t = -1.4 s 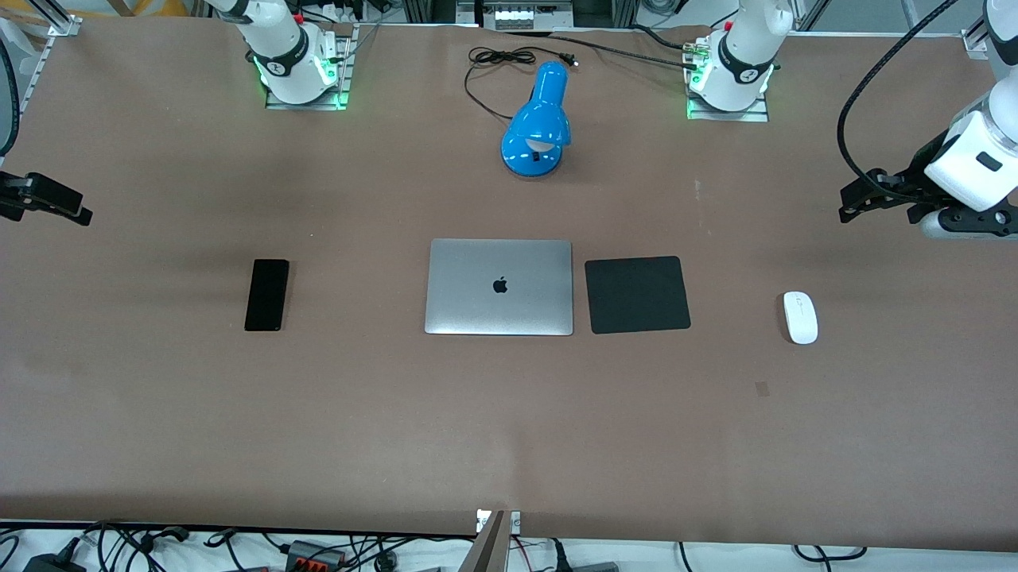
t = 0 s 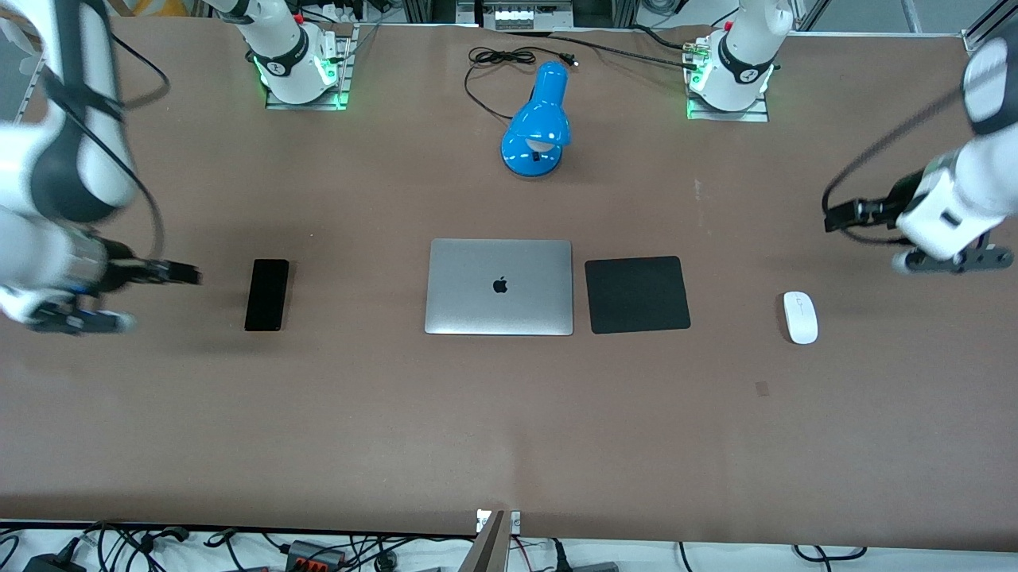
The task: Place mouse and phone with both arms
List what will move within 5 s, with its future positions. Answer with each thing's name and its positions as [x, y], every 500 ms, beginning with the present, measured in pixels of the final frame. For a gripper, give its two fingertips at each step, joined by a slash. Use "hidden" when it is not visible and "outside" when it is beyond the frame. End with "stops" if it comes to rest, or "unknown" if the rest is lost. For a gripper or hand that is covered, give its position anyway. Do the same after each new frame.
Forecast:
black smartphone: [267, 296] [267, 296] [267, 296] [267, 296] [267, 296] [267, 296] [273, 298] [302, 309] [360, 319] [373, 316] [386, 313]
white computer mouse: [800, 316] [800, 316] [800, 316] [800, 316] [805, 318] [799, 308] [736, 295] [652, 296] [639, 300] stops
robot's left gripper: [827, 227]/[883, 224] [801, 294]/[847, 292] [782, 320]/[824, 321] [784, 320]/[820, 322] [788, 323]/[815, 325] [800, 308]/[830, 312] [712, 288]/[741, 292] [634, 299]/[661, 300] [627, 302]/[653, 301] [620, 304]/[656, 303] [640, 310]/[685, 306]
robot's right gripper: [148, 278]/[197, 279] [209, 301]/[251, 302] [231, 297]/[273, 298] [238, 292]/[278, 294] [245, 293]/[285, 295] [246, 291]/[286, 294] [249, 292]/[286, 295] [286, 310]/[319, 310] [353, 317]/[384, 319] [363, 315]/[394, 318] [369, 316]/[409, 316]

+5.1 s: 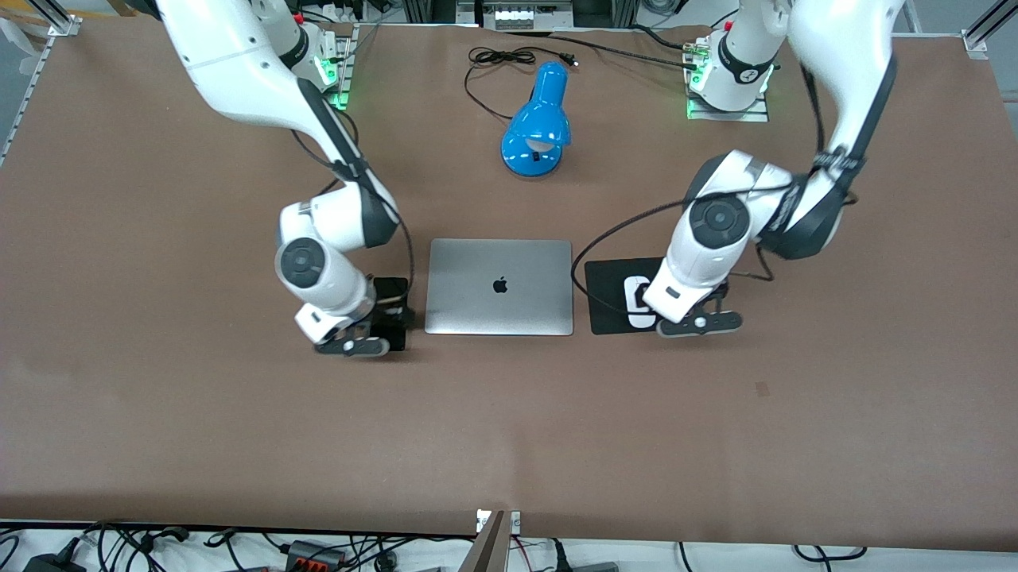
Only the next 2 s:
robot's left gripper: [649, 306]/[696, 301] [713, 256]/[772, 250] [791, 226]/[854, 229] [838, 218]/[906, 224] [830, 218]/[891, 221]
robot's right gripper: [362, 325]/[403, 325] [198, 332]/[243, 344] [73, 246]/[119, 260] [71, 235]/[126, 247] [70, 234]/[127, 241]

